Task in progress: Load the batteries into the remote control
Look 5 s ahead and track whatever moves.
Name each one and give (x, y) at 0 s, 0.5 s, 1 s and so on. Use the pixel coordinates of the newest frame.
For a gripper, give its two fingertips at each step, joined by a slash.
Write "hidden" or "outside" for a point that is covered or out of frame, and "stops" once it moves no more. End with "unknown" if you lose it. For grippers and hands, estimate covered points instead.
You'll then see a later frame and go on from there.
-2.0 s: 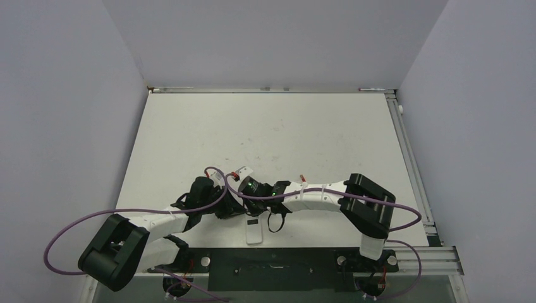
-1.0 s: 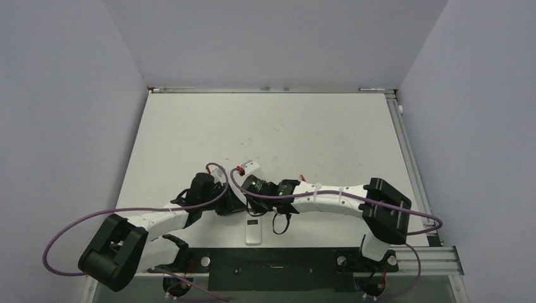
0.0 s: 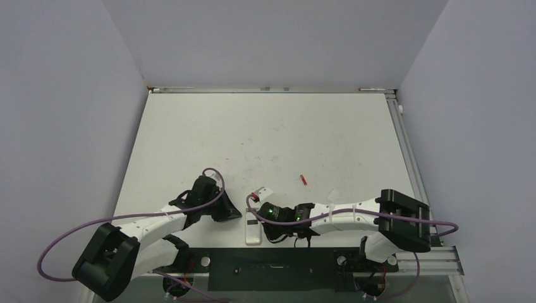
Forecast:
left gripper: (240, 217)/(242, 215) (243, 213)/(247, 209) (247, 212)/(251, 208) (246, 214)/(250, 211) (244, 217)/(248, 214) (244, 219)/(248, 217) (244, 220)/(248, 218) (244, 221)/(248, 219) (244, 222)/(248, 221) (244, 226)/(248, 223) (248, 229)/(252, 226)
right gripper: (265, 235)/(265, 230) (259, 238)/(258, 233) (261, 238)/(260, 232) (266, 231)/(266, 225) (268, 227)/(268, 220) (267, 227)/(267, 221) (266, 228)/(266, 222) (266, 228)/(266, 222) (266, 228)/(266, 223) (266, 222)/(266, 216) (269, 217)/(269, 212)

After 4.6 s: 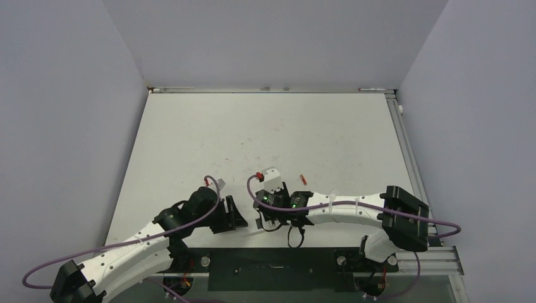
left gripper: (244, 227)/(248, 224) (249, 230)/(254, 227) (255, 233)/(260, 230) (256, 227)/(262, 224) (262, 219)/(267, 215) (264, 217)/(269, 213) (259, 219)/(264, 217) (254, 221)/(261, 218) (251, 223)/(258, 220) stops
right gripper: (266, 220)/(266, 214) (270, 216)/(270, 211) (273, 213)/(274, 207) (271, 223)/(271, 218) (277, 215)/(279, 209) (292, 196)/(296, 189) (298, 188)/(305, 183) (300, 185)/(305, 182) (301, 185)/(305, 183) (298, 192)/(301, 189) (290, 208)/(292, 205)

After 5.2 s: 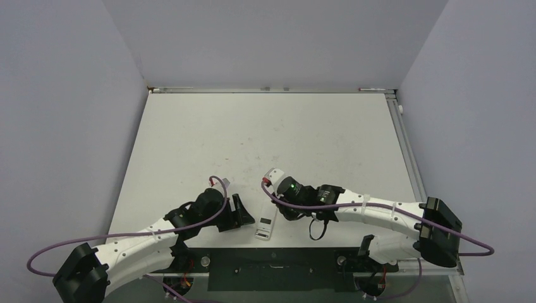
left gripper: (248, 224)/(255, 221) (242, 227)/(250, 223) (240, 228)/(248, 224) (239, 229)/(248, 224) (239, 229)/(247, 224) (239, 229)/(247, 224) (244, 230)/(251, 226) (251, 232)/(257, 228) (259, 233)/(263, 230) (266, 233)/(270, 230) (265, 232)/(268, 229)
right gripper: (286, 218)/(287, 214) (272, 235)/(273, 232) (267, 236)/(268, 233) (265, 236)/(266, 232) (264, 235)/(265, 232) (264, 235)/(265, 232) (269, 233)/(270, 229) (276, 230)/(276, 226) stops

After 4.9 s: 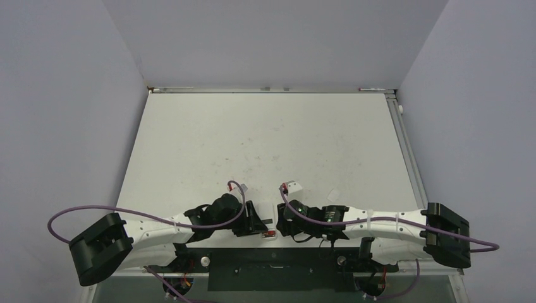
right gripper: (279, 230)/(279, 226) (276, 233)/(276, 229) (274, 234)/(274, 229) (274, 234)/(274, 230) (270, 236)/(270, 232) stops

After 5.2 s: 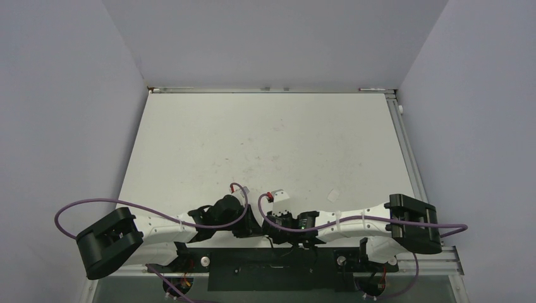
left gripper: (264, 234)/(266, 232) (264, 234)/(266, 232) (264, 234)/(266, 232) (263, 234)/(266, 232) (262, 233)/(266, 230) (260, 230)/(266, 227) (257, 230)/(264, 228) (255, 231)/(263, 228) stops
right gripper: (269, 238)/(269, 234) (266, 238)/(266, 234) (259, 240)/(259, 235) (253, 240)/(253, 236) (264, 233)/(264, 228) (290, 215)/(291, 210) (311, 198)/(315, 193) (318, 194)/(323, 190) (319, 194)/(324, 190) (316, 196)/(323, 192) (311, 199)/(319, 196)

